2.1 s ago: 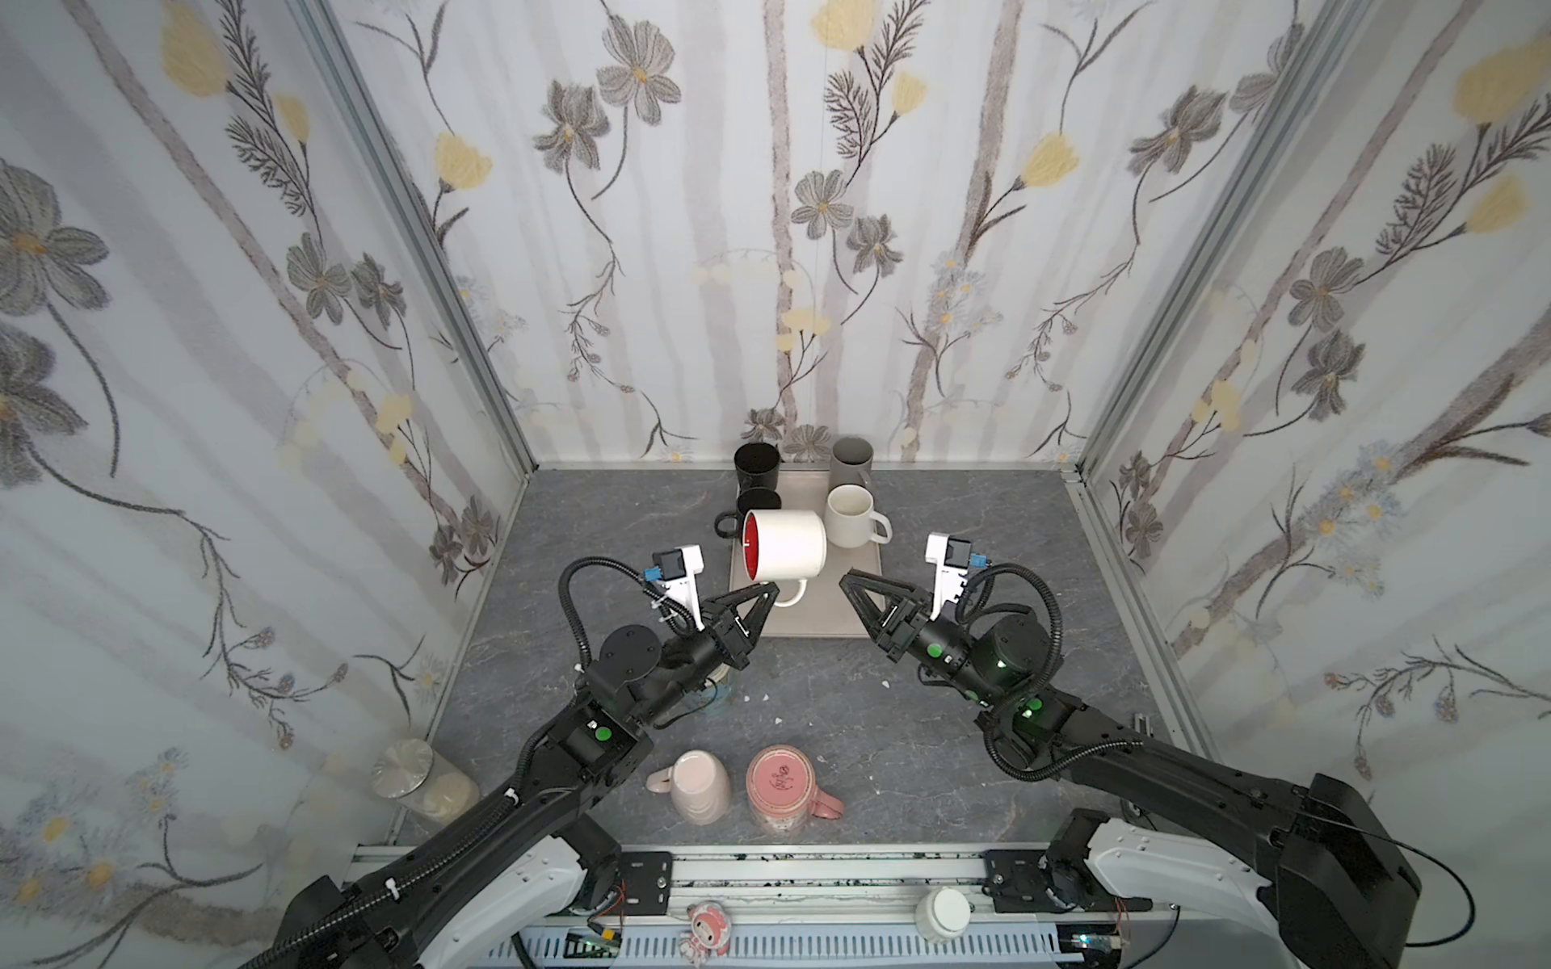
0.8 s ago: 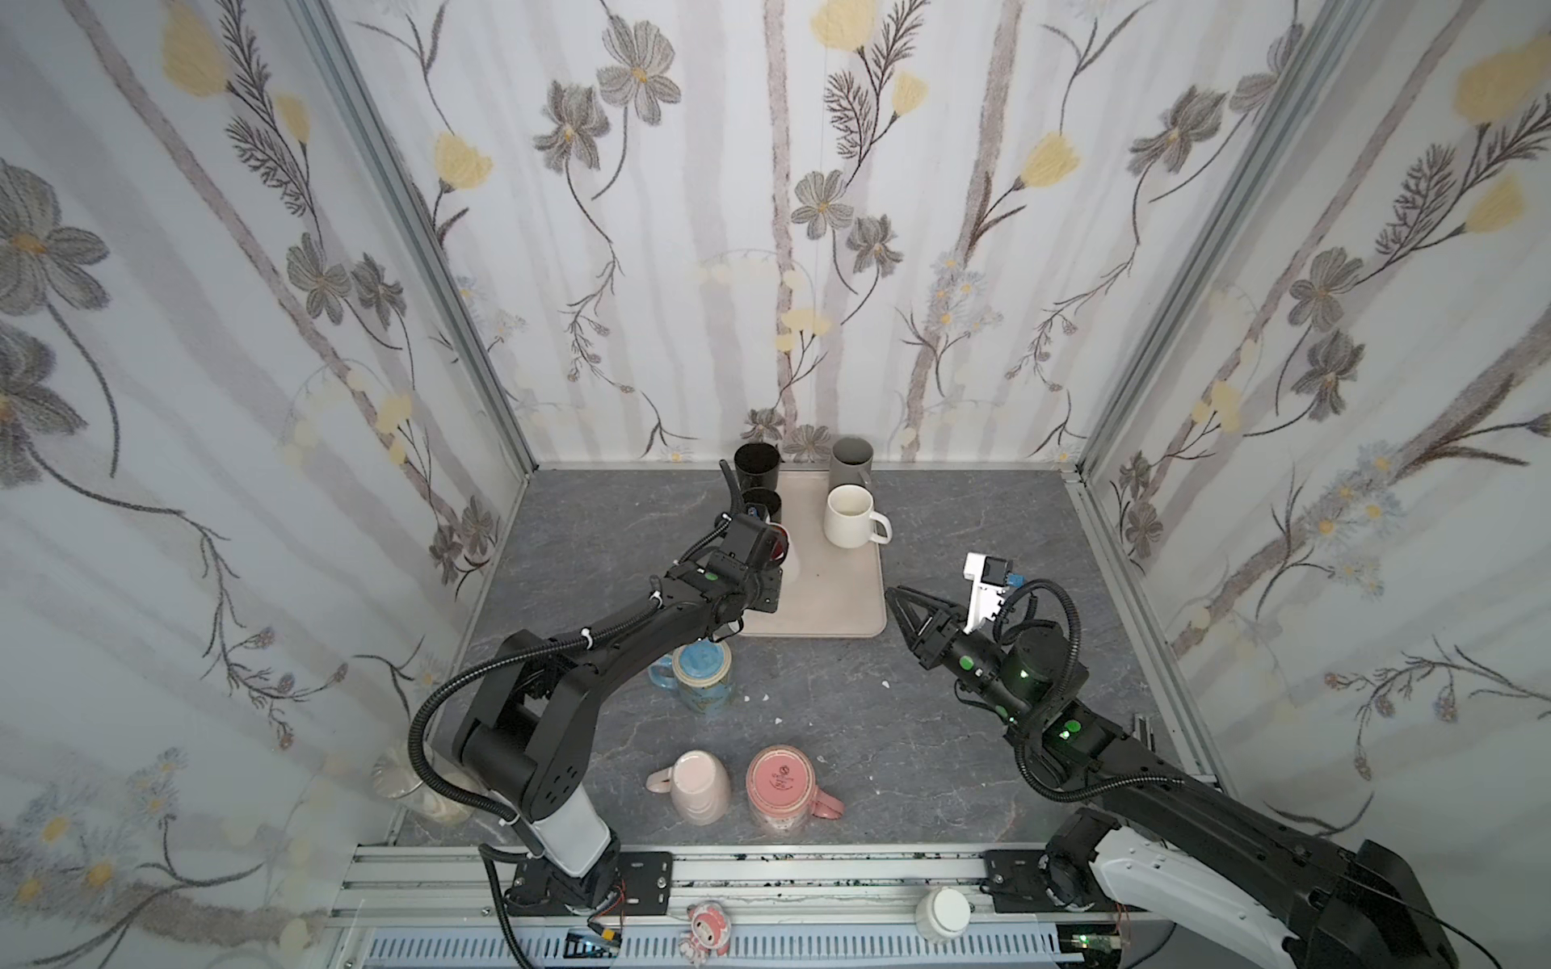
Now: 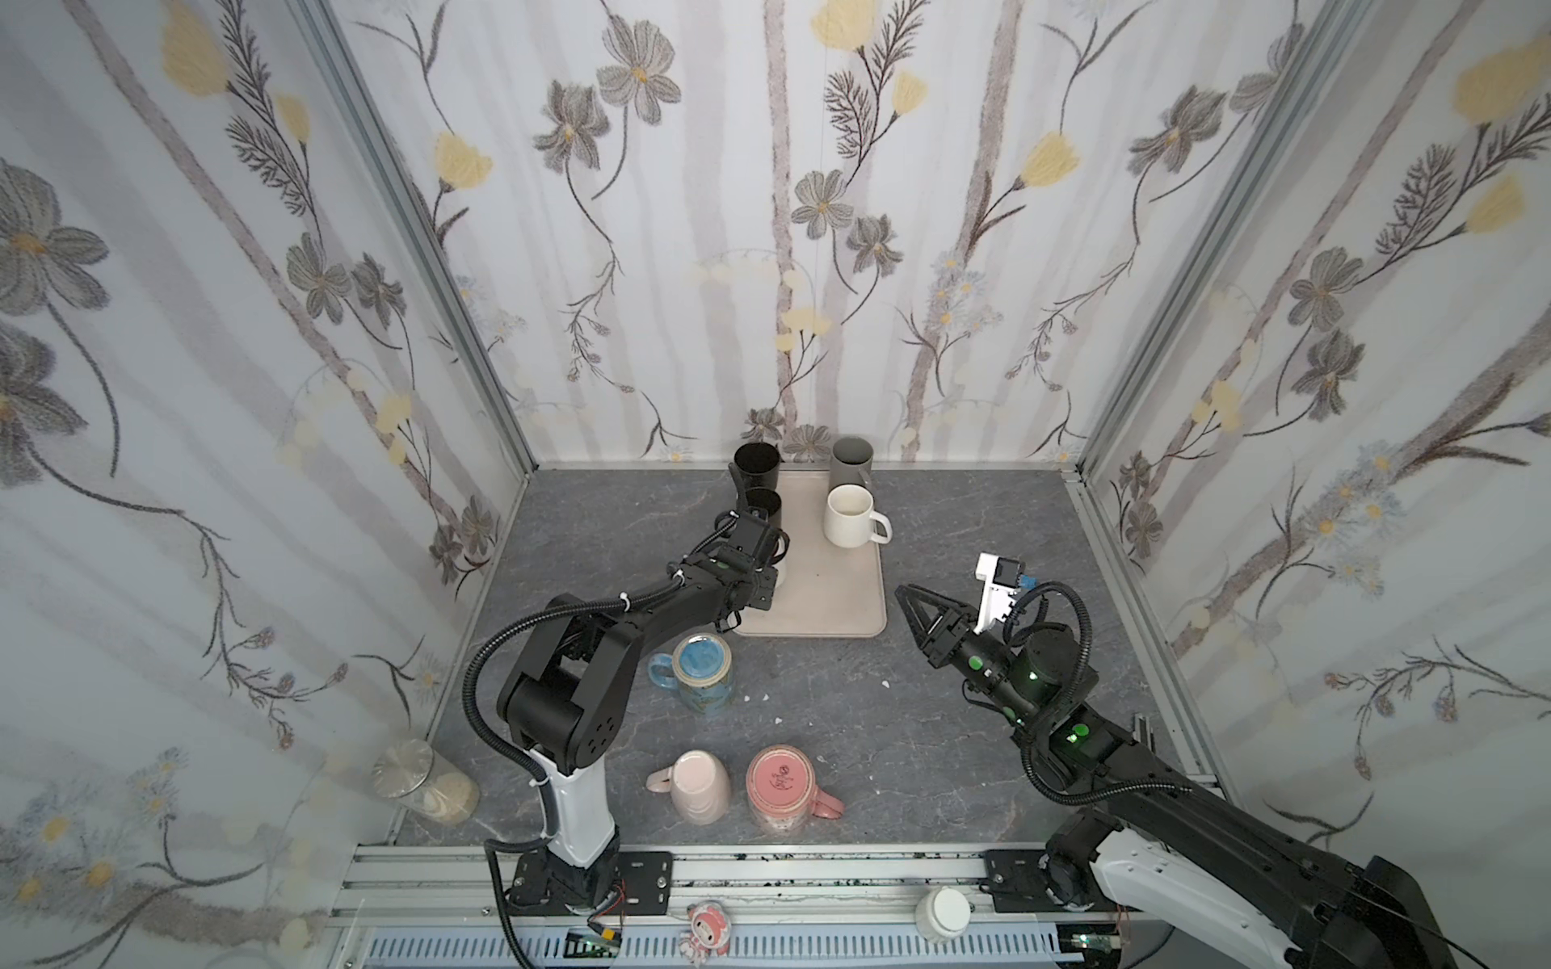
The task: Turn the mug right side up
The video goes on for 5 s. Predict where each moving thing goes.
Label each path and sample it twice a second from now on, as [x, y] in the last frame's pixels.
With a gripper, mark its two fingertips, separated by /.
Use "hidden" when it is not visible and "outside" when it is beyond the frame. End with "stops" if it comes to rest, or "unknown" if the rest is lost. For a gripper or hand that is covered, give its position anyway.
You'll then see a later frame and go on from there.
pink patterned mug: [783, 790] [783, 790] [783, 790] [783, 790] [783, 790] [783, 790] [783, 790] [783, 790] [783, 790] [790, 767] [798, 739]
left gripper: [737, 569]/[746, 577] [734, 566]/[743, 575] [729, 562]/[739, 572] [726, 556]/[741, 574] [721, 549]/[740, 569] [718, 539]/[736, 565] [717, 554]/[730, 580] [713, 565]/[728, 586] [713, 571]/[727, 586] stops
right gripper: [897, 594]/[909, 584] [896, 595]/[908, 585] [894, 596]/[906, 586] [894, 596]/[906, 586] [885, 605]/[899, 597] [852, 647]/[877, 635] [822, 734]/[851, 706] [817, 810]/[838, 778] [813, 820]/[828, 796] [817, 800]/[829, 782] [824, 777]/[833, 763]

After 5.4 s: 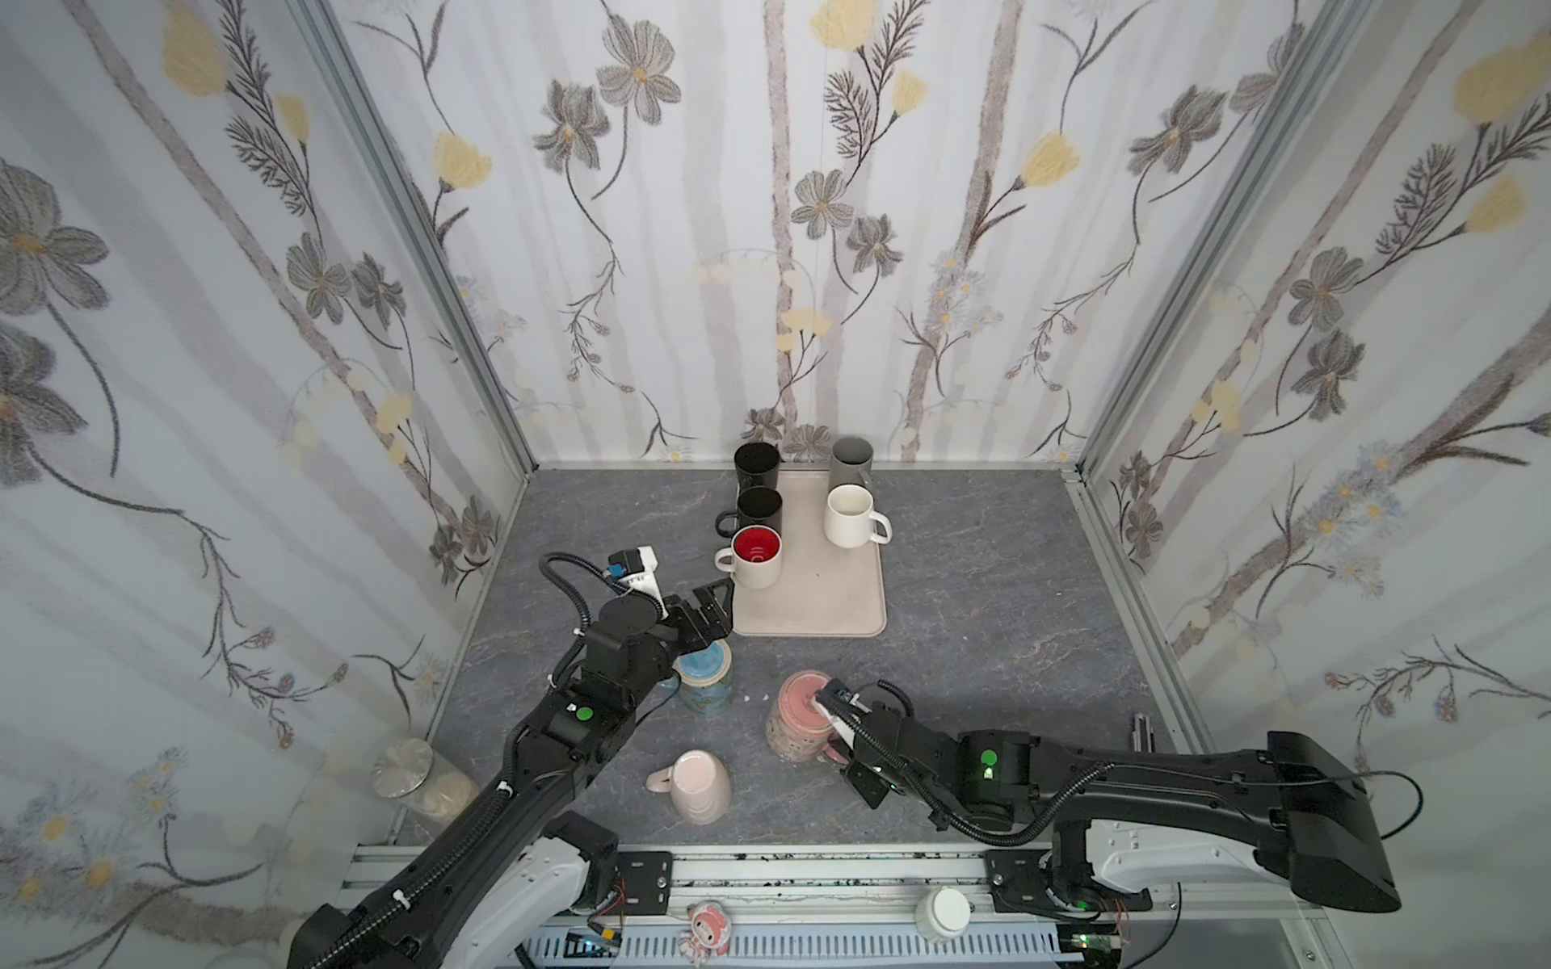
pink patterned mug: [805, 717] [799, 646] [792, 575] [782, 523] [775, 528] [785, 530] [782, 544] [769, 561] [762, 578] stops
left gripper: [722, 579]/[734, 591] [732, 576]/[747, 588] [741, 574]/[760, 586] [751, 573]/[769, 584] [758, 572]/[766, 580] [764, 568]/[772, 575] [764, 573]/[771, 580] [754, 584]/[763, 589] [747, 598]/[757, 605] stops
right gripper: [829, 758]/[836, 749] [814, 689]/[821, 680] [799, 620]/[807, 612] [783, 568]/[790, 561] [772, 574]/[781, 564] [786, 592]/[798, 578] [850, 584]/[868, 572] [886, 579]/[908, 571] stops

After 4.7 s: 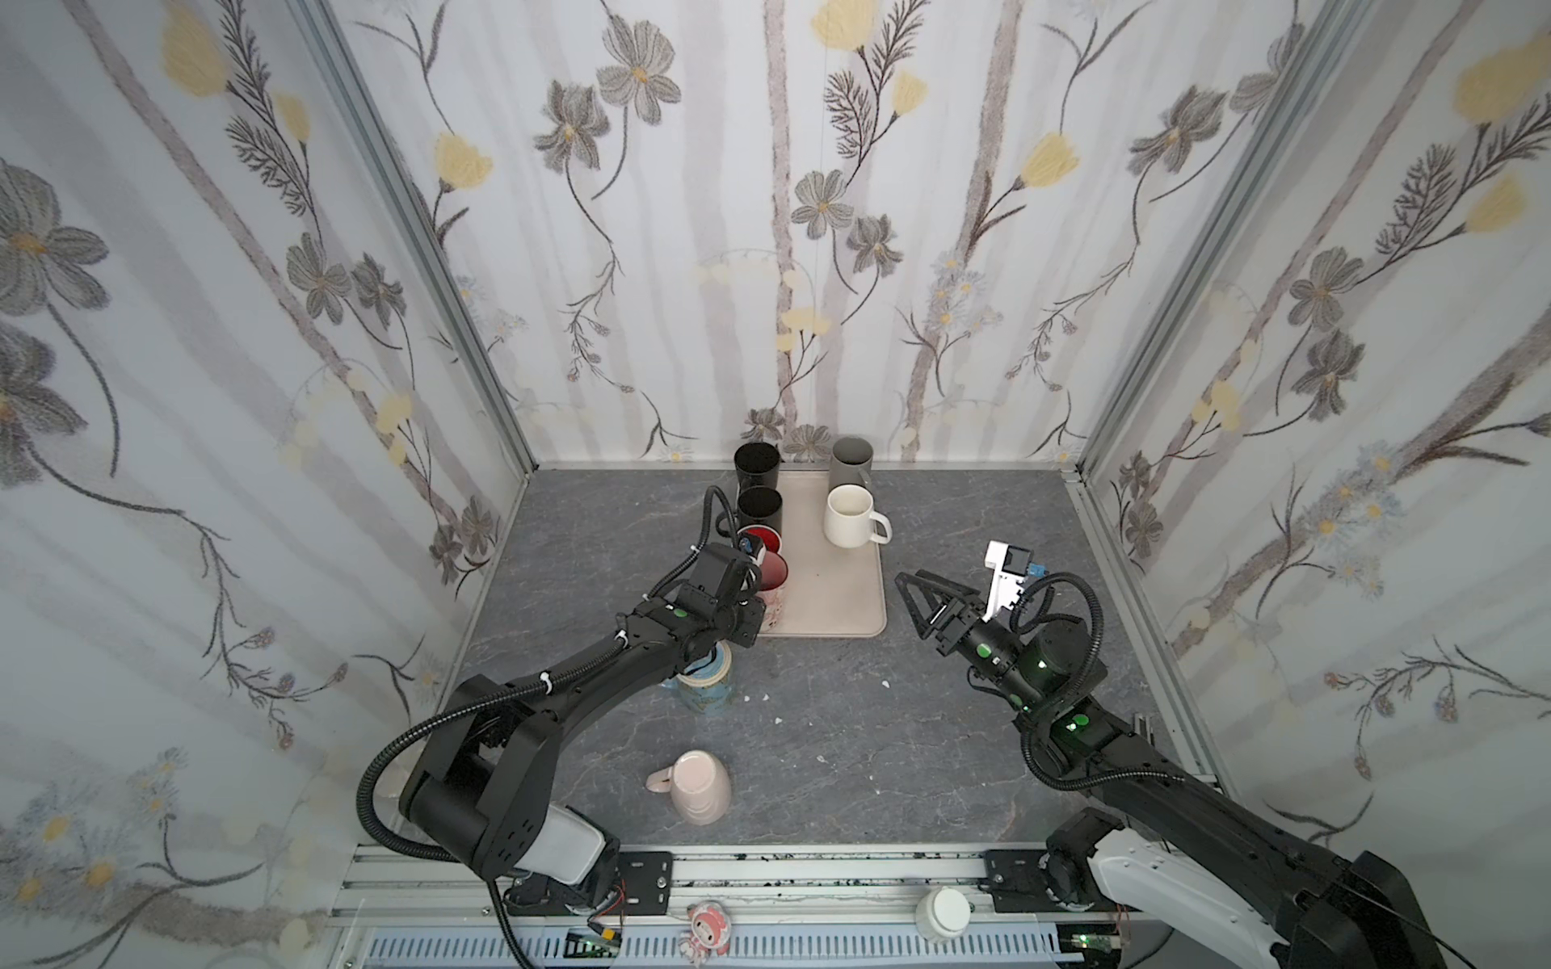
plain pale pink mug: [698, 785] [698, 785] [698, 785] [698, 785] [698, 785] [698, 785] [698, 785] [696, 783] [727, 767] [781, 742] [809, 727]
left gripper: [744, 608]/[754, 613] [734, 603]/[749, 613] [732, 584]/[754, 598] [723, 579]/[742, 585] [691, 596]/[711, 590] [661, 632]/[683, 623] [625, 628]/[647, 616] [621, 629]/[643, 615] [643, 632]/[666, 623] [680, 636]/[704, 635] [732, 649]/[751, 656]
right gripper: [897, 577]/[919, 572] [899, 577]/[919, 572] [897, 577]/[919, 572] [836, 616]/[863, 601] [779, 674]/[815, 648] [744, 721]/[782, 697] [685, 794]/[724, 759] [678, 801]/[711, 765] [708, 789]/[741, 755] [761, 769]/[797, 736] [802, 751]/[834, 724]

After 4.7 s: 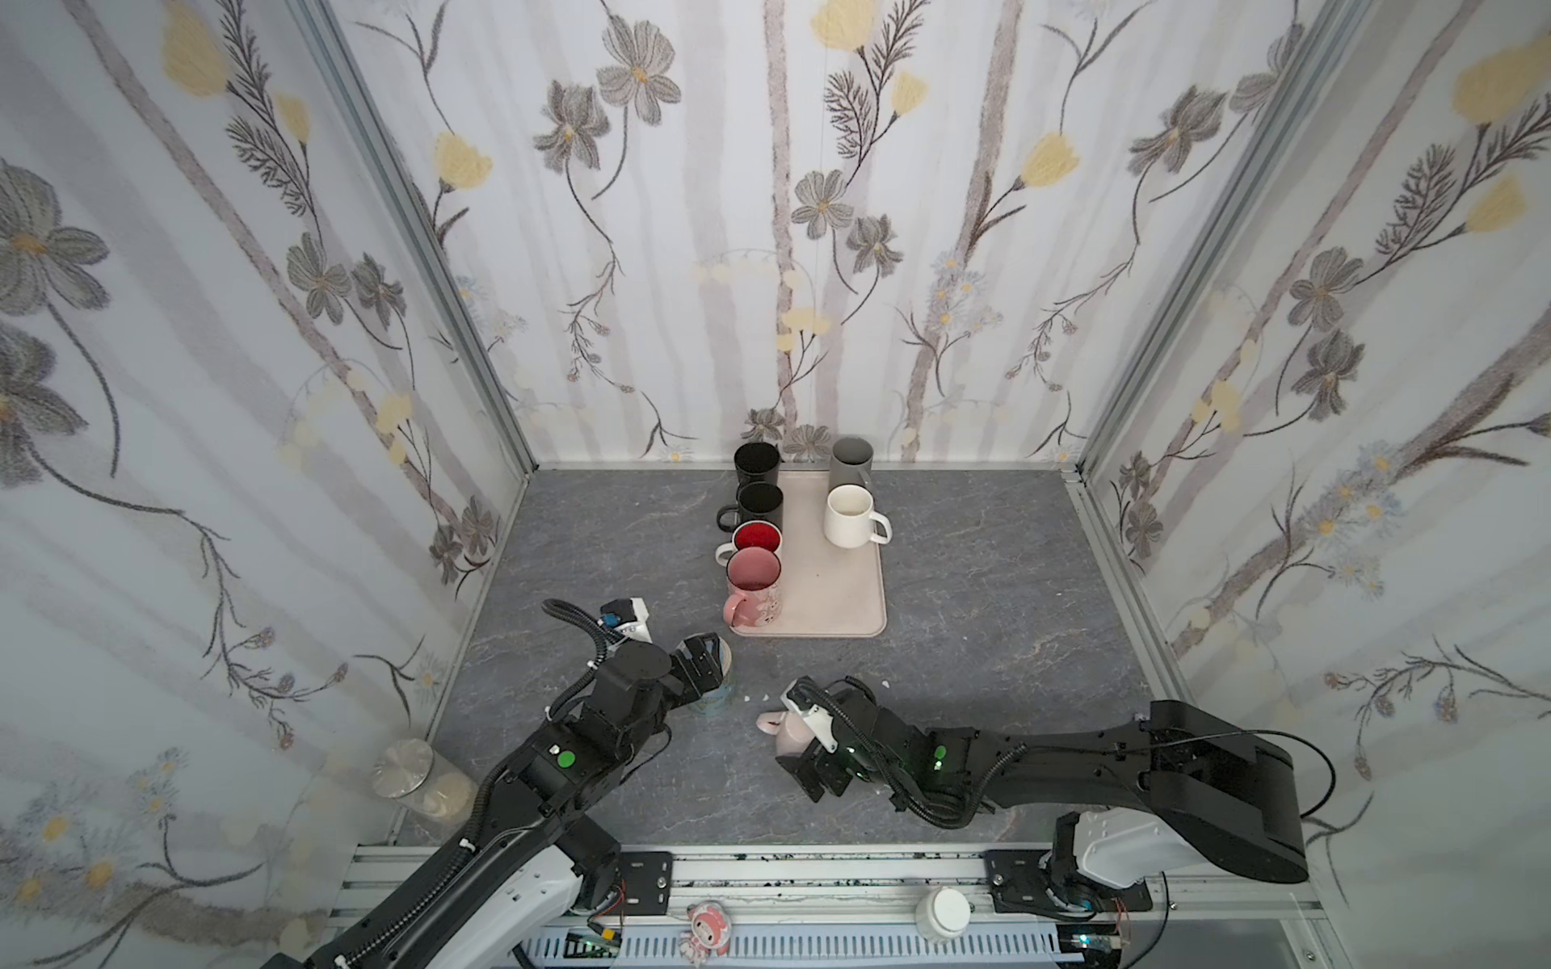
plain pale pink mug: [802, 732] [814, 714] [822, 695] [828, 701] [839, 716] [841, 719] [842, 719] [849, 719] [851, 718] [850, 708] [842, 673]
left gripper: [695, 637]/[720, 640] [752, 656]/[769, 671] [796, 671]/[806, 696] [824, 686]/[827, 707] [842, 704]/[835, 726] [836, 729]/[834, 748] [830, 730]/[828, 746] [828, 733]/[828, 748] [835, 739]/[838, 752] [836, 737]/[843, 745] [821, 704]/[829, 711]
right gripper: [783, 761]/[819, 729] [820, 738]/[848, 715] [848, 711]/[873, 695] [858, 685]/[885, 678] [878, 653]/[903, 654] [879, 650]/[904, 652] [877, 652]/[904, 654] [877, 652]/[904, 655] [878, 654]/[904, 656] [880, 652]/[905, 655] [884, 639]/[914, 639]

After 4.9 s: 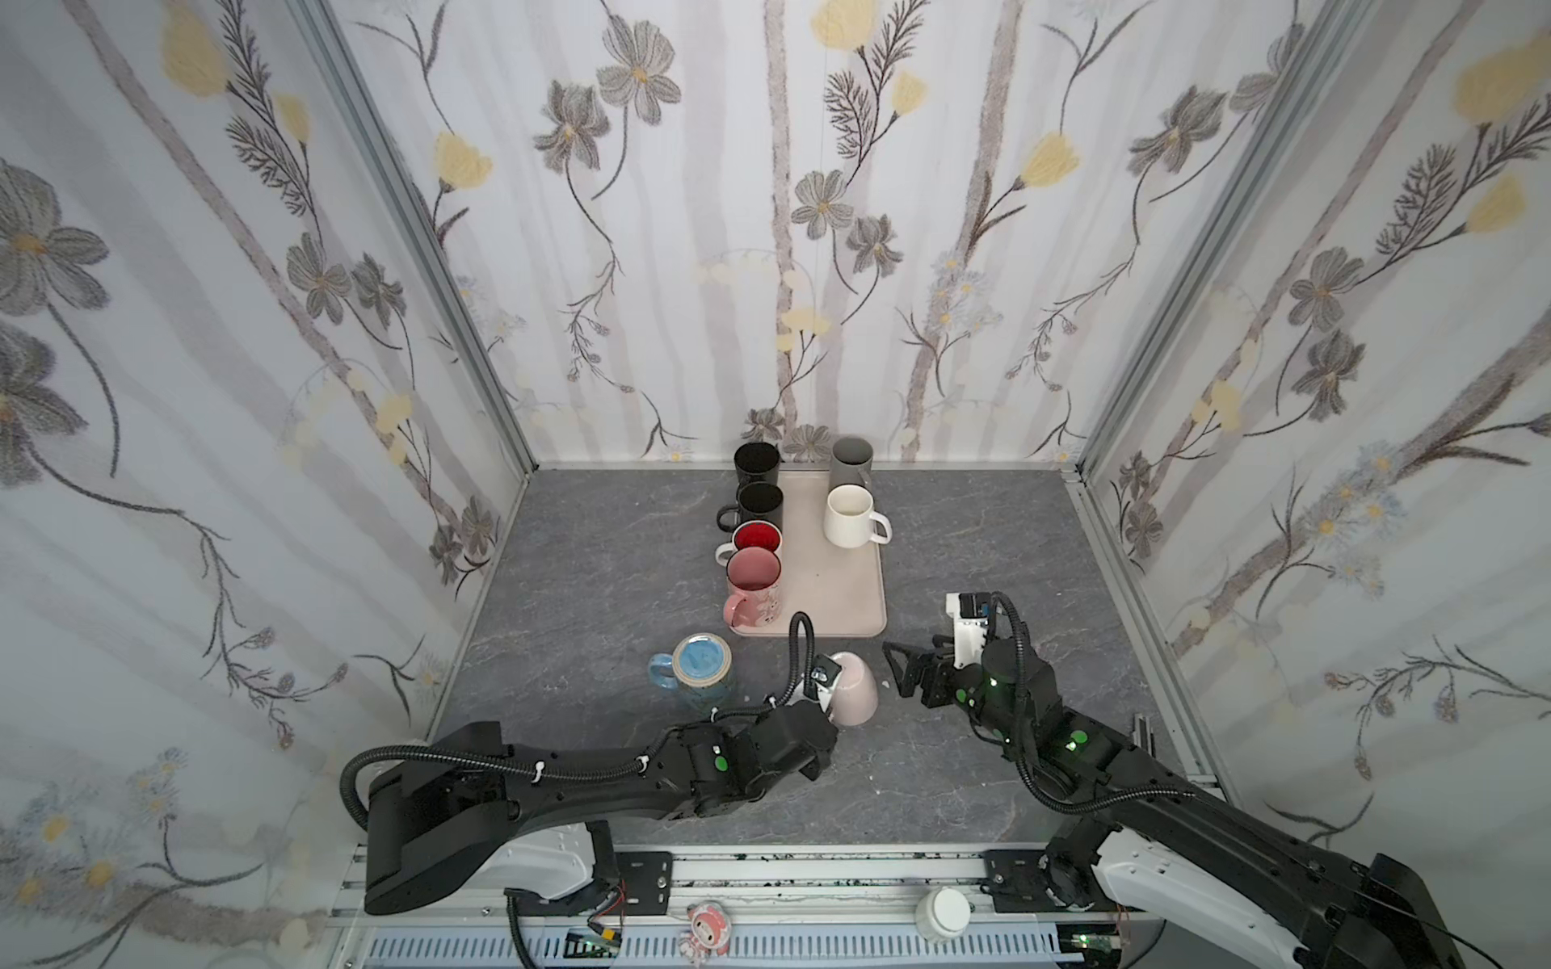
plain pale pink mug: [848, 690] [819, 603] [817, 552] [823, 550] [824, 546] [826, 538] [836, 533] [858, 555] stops
left gripper: [826, 722]/[834, 729] [800, 632]/[809, 637] [800, 584]/[809, 589] [807, 584]/[816, 589] [806, 579]/[820, 586] [790, 567]/[822, 586] [732, 577]/[778, 596] [691, 594]/[742, 606] stops
right gripper: [882, 644]/[909, 647] [889, 615]/[933, 606] [836, 623]/[856, 596] [829, 611]/[846, 594] [828, 591]/[837, 582] [834, 581]/[841, 574] [843, 572]/[853, 564] [860, 584]/[870, 577] [871, 573]/[881, 566] stops

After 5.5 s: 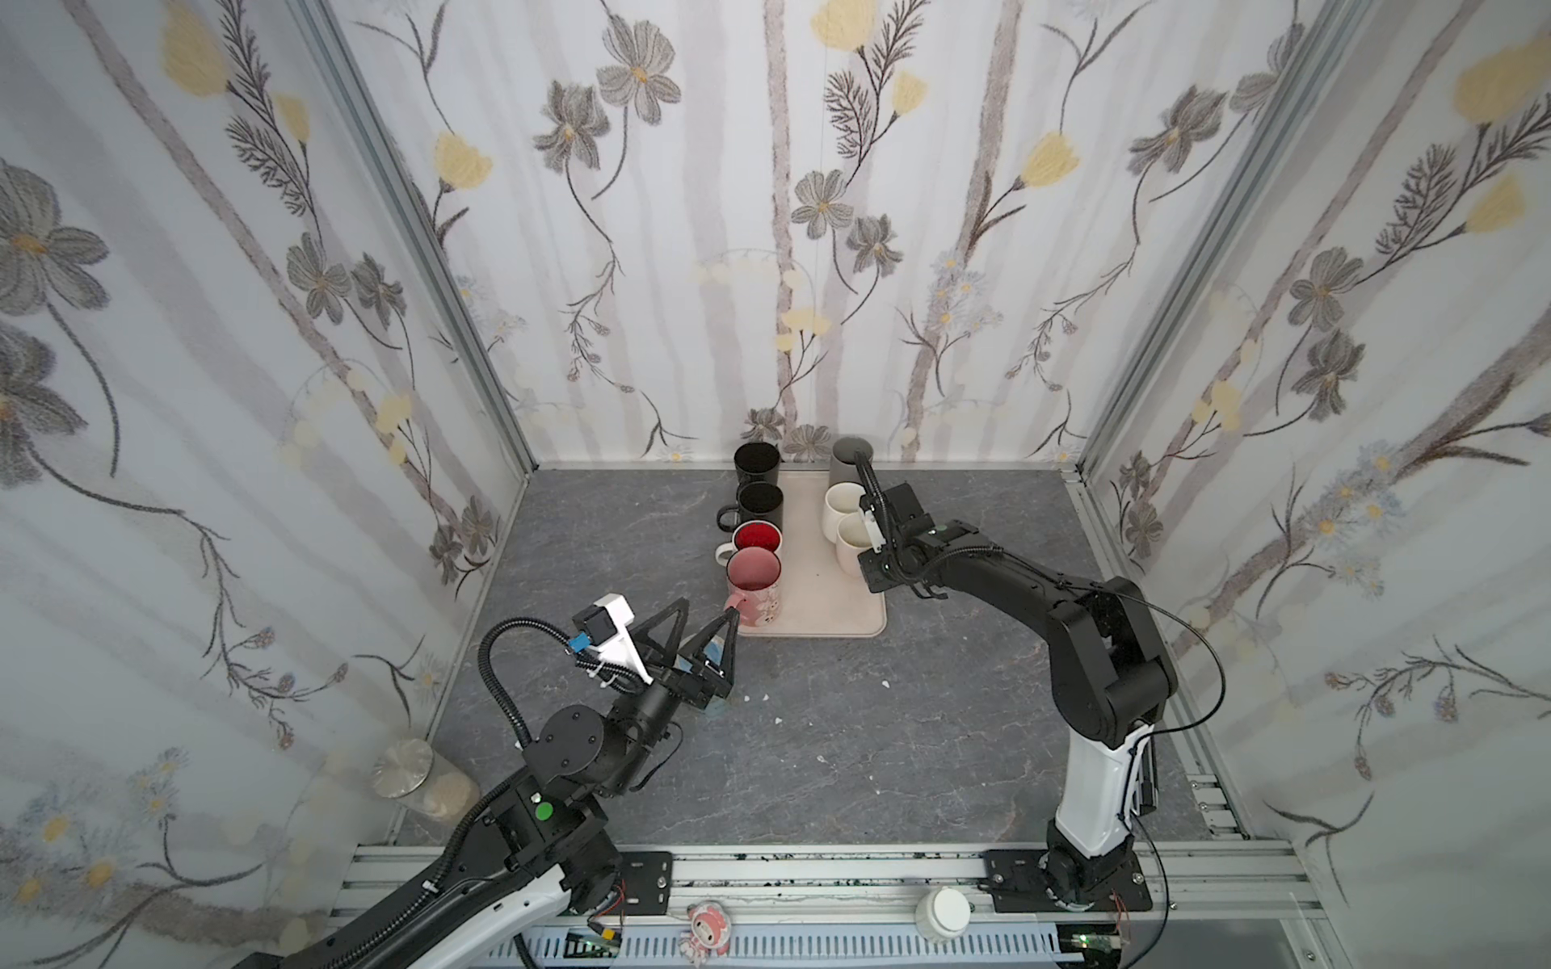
blue mug: [700, 669] [700, 669] [700, 669] [700, 669] [700, 669] [734, 696] [767, 711] [788, 715] [788, 712] [788, 710] [778, 703]
left gripper: [683, 601]/[734, 610] [676, 603]/[729, 610] [652, 620]/[705, 610] [659, 609]/[685, 604] [666, 619]/[686, 637] [685, 656]/[704, 678] [723, 695]/[739, 717] [763, 719]/[773, 744] [766, 744]/[788, 751] stops
right gripper: [868, 572]/[887, 557] [870, 564]/[892, 547] [838, 584]/[868, 574] [825, 597]/[858, 583] stops

